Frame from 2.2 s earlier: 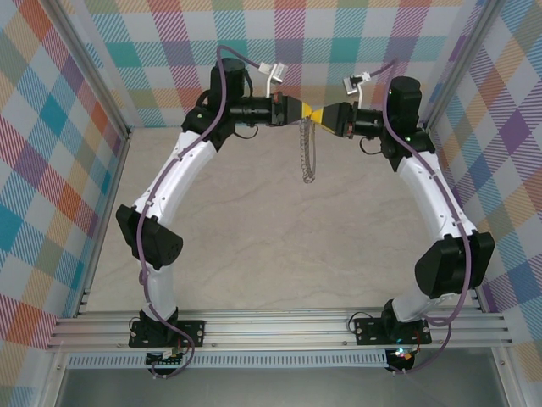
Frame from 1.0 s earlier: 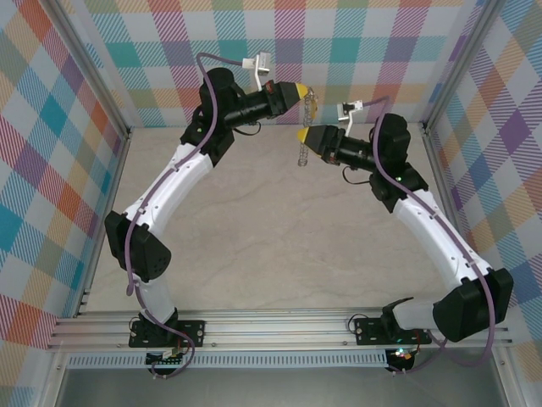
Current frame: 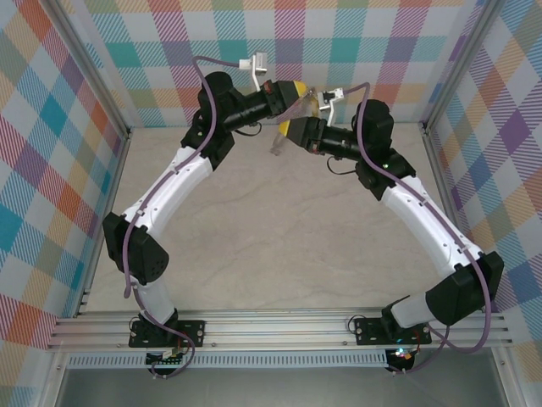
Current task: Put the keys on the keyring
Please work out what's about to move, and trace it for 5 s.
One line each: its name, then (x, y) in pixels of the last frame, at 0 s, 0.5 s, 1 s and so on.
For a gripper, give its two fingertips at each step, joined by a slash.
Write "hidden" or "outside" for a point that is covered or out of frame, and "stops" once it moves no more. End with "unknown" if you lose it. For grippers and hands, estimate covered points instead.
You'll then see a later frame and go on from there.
large metal keyring with small loops: (292, 121) (304, 119) (310, 118) (308, 117) (319, 122) (311, 123) (298, 115) (296, 116) (301, 117) (304, 119) (306, 118)
robot's left gripper: (305, 87)/(305, 87) (308, 86)/(308, 86) (311, 82)/(311, 82) (313, 81)/(313, 81) (317, 81)/(317, 81) (317, 81)/(317, 81) (316, 80)/(316, 80) (314, 82)/(314, 82) (314, 82)/(314, 82) (315, 80)/(315, 80) (314, 76)/(314, 76)
robot's right gripper: (281, 127)/(285, 130) (329, 126)/(337, 127) (332, 109)/(339, 113) (329, 95)/(334, 98) (324, 91)/(327, 92) (325, 95)/(325, 95) (311, 98)/(311, 98) (301, 107)/(305, 108) (340, 112)/(346, 113) (333, 94)/(336, 98) (316, 106)/(323, 111)

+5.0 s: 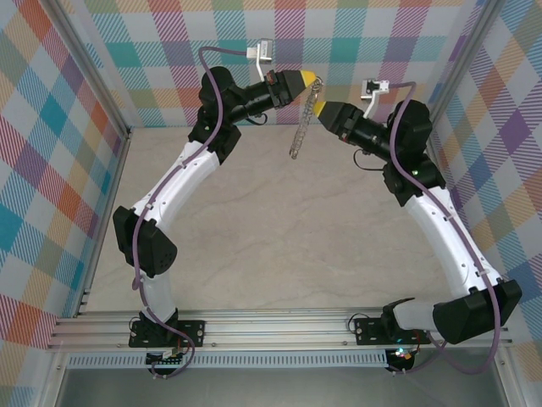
large metal keyring with small loops: (306, 118) (307, 114) (304, 116) (301, 113) (299, 111) (295, 111) (288, 108) (299, 111) (303, 114) (308, 116) (309, 115)
yellow-headed key: (312, 103) (312, 102) (307, 104) (304, 102) (302, 100) (301, 98) (301, 95) (311, 97) (312, 99) (316, 100) (318, 100)
robot's left gripper: (314, 76)/(314, 76) (313, 74)/(313, 74) (306, 80)/(306, 80) (301, 71)/(301, 71) (302, 72)/(302, 72) (302, 72)/(302, 72) (300, 70)/(300, 70) (303, 73)/(303, 73) (310, 72)/(310, 72) (316, 76)/(316, 76) (317, 72)/(317, 72)
robot's right gripper: (316, 106)/(323, 111) (312, 101)/(322, 104) (305, 103)/(312, 105) (305, 104)/(313, 106) (300, 98)/(308, 100) (301, 102)/(301, 103) (291, 106)/(291, 106) (301, 116)/(312, 117) (334, 88)/(338, 92) (335, 71)/(335, 74) (330, 72)/(330, 74)

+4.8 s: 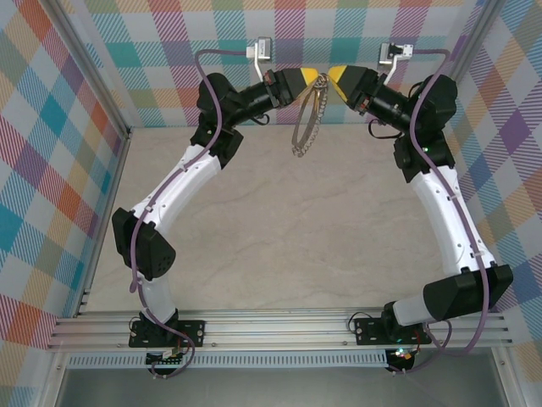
large metal keyring with small loops: (310, 114) (309, 116) (310, 118) (309, 122) (307, 131) (307, 141) (310, 143) (308, 150) (307, 151) (308, 143) (306, 126)
yellow-headed key: (318, 99) (318, 101) (319, 103) (318, 108) (315, 117) (313, 126) (313, 131) (312, 132) (312, 132) (314, 128) (319, 121)
robot's left gripper: (317, 73)/(317, 73) (318, 73)/(318, 73) (320, 72)/(320, 72) (320, 73)/(320, 73) (303, 84)/(307, 83) (299, 104)/(301, 105) (304, 111)/(306, 112) (308, 112)/(310, 113) (310, 113)/(310, 113) (315, 108)/(315, 108) (315, 102)/(315, 102)
robot's right gripper: (331, 71)/(331, 74) (327, 73)/(327, 75) (325, 75)/(325, 77) (324, 78)/(324, 78) (319, 96)/(319, 96) (315, 106)/(315, 106) (314, 109)/(314, 109) (311, 110)/(311, 110) (311, 110)/(311, 110) (314, 115)/(315, 118) (316, 121)/(316, 123)

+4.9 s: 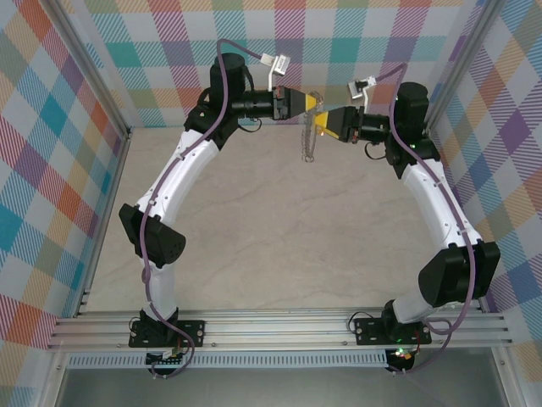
large metal keyring with small loops: (311, 127) (288, 123) (302, 128) (317, 133) (321, 130) (326, 126) (327, 123) (321, 124) (317, 130) (313, 135) (309, 141)
yellow-headed key: (320, 121) (313, 118) (318, 117) (324, 116) (327, 113) (327, 111) (326, 109) (326, 109) (323, 113) (320, 117) (317, 122)
robot's left gripper: (315, 102)/(315, 102) (313, 100)/(313, 100) (310, 97)/(310, 97) (317, 99)/(317, 99) (322, 94)/(322, 94) (323, 85)/(323, 85) (324, 83)/(324, 83) (325, 84)/(325, 84) (325, 82)/(325, 82) (323, 82)/(324, 83) (294, 97)/(299, 99)
robot's right gripper: (316, 121)/(316, 123) (316, 120)/(316, 120) (307, 117)/(307, 117) (309, 116)/(314, 119) (360, 88)/(361, 90) (340, 88)/(340, 90) (339, 80)/(339, 82) (330, 82)/(330, 83) (329, 81)/(329, 81) (326, 82)/(326, 82) (314, 110)/(314, 110)

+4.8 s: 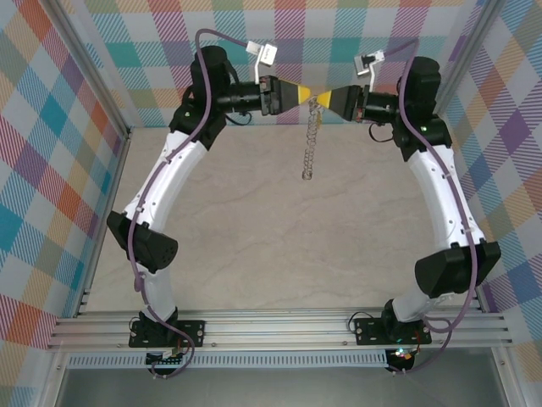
large metal keyring with small loops: (311, 138) (308, 145) (304, 151) (302, 155) (302, 155) (303, 156) (307, 149) (303, 141) (289, 138) (302, 130) (306, 132)
yellow-headed key: (318, 120) (315, 126) (312, 132) (310, 136) (309, 138) (309, 139) (309, 137) (309, 133) (308, 128) (310, 126) (309, 123)
robot's left gripper: (304, 89)/(308, 92) (294, 104)/(296, 106) (300, 111)/(302, 112) (307, 113)/(308, 114) (306, 117)/(308, 118) (306, 117)/(306, 118) (308, 117)/(308, 117) (309, 107)/(309, 108) (308, 104)/(308, 104) (307, 102)/(307, 102) (307, 95)/(307, 95)
robot's right gripper: (318, 100)/(318, 100) (312, 115)/(312, 115) (310, 116)/(310, 116) (308, 116)/(308, 116) (308, 119)/(308, 119) (308, 118)/(308, 118) (309, 123)/(310, 126) (312, 128)/(313, 130) (315, 126)/(315, 126) (306, 127)/(306, 127) (314, 123)/(316, 126)

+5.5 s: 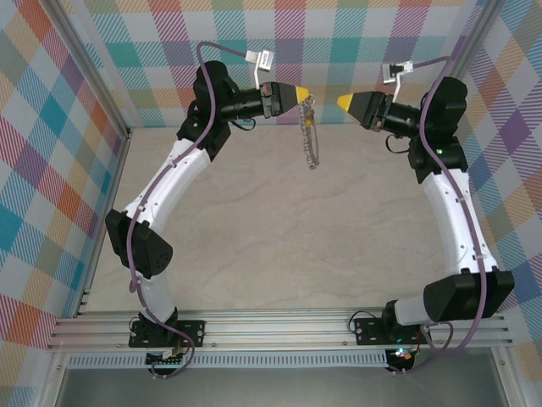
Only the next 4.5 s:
large metal keyring with small loops: (309, 132) (302, 134) (309, 136) (309, 137) (306, 143) (309, 149) (307, 140) (308, 144) stops
yellow-headed key: (308, 123) (307, 124) (311, 123) (311, 125) (308, 133) (311, 137) (312, 130) (312, 133) (310, 137) (308, 136)
robot's left gripper: (308, 93)/(308, 93) (308, 91)/(308, 91) (311, 93)/(311, 93) (312, 93)/(312, 93) (311, 94)/(313, 95) (297, 101)/(307, 100) (287, 95)/(299, 96) (296, 105)/(302, 108) (300, 107)/(302, 109) (302, 106)/(304, 108)
robot's right gripper: (339, 101)/(340, 103) (319, 97)/(320, 100) (316, 96)/(316, 98) (315, 97)/(315, 97) (314, 110)/(314, 110) (316, 104)/(316, 104) (315, 106)/(315, 106) (316, 107)/(316, 107) (314, 110)/(314, 110) (314, 111)/(314, 111)

